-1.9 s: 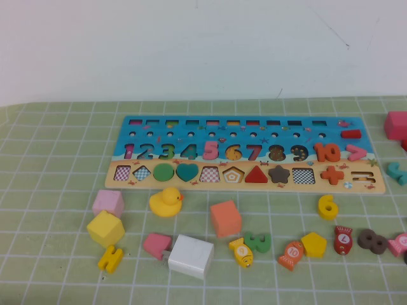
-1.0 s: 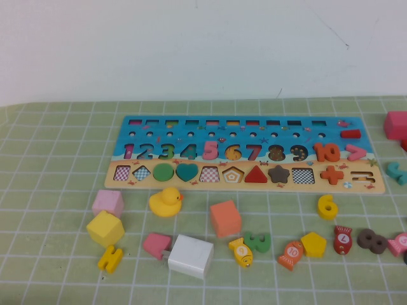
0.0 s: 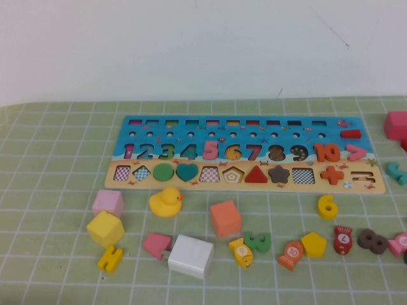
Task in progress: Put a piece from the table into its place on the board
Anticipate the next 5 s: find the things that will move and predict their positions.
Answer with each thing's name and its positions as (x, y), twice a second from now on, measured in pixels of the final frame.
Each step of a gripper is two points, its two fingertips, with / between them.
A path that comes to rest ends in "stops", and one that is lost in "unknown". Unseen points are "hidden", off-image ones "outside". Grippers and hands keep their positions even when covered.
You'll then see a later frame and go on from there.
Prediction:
yellow number 6 piece: (328, 207) (328, 207) (328, 207) (328, 207) (328, 207) (328, 207) (328, 207) (328, 207) (328, 207) (328, 209) (311, 190)
robot's right gripper: outside outside outside outside (395, 155)/(395, 155) (322, 197)/(341, 192) (309, 203)/(333, 199) (312, 200)/(336, 195) (313, 202)/(336, 197) (318, 211)/(336, 208) (314, 195)/(332, 191)

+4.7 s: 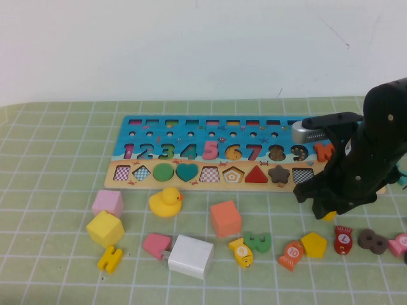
yellow number 6 piece: (328, 209) (299, 178) (271, 151) (251, 150) (236, 150) (234, 150) (233, 150) (232, 150) (232, 149) (229, 149) (228, 148)
robot's right gripper: (319, 211)/(336, 207) (302, 171)/(318, 167) (259, 151)/(273, 147) (229, 153)/(242, 148) (229, 153)/(242, 148) (229, 154)/(242, 148) (226, 136)/(245, 127) (244, 144)/(244, 144) (244, 147)/(244, 147) (226, 143)/(226, 143) (225, 142)/(225, 142)

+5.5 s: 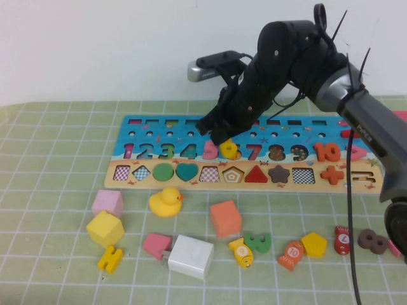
robot's right gripper: (215, 139)/(216, 139) (219, 142)/(219, 142) (228, 112)/(229, 112) outside outside outside outside outside outside outside outside

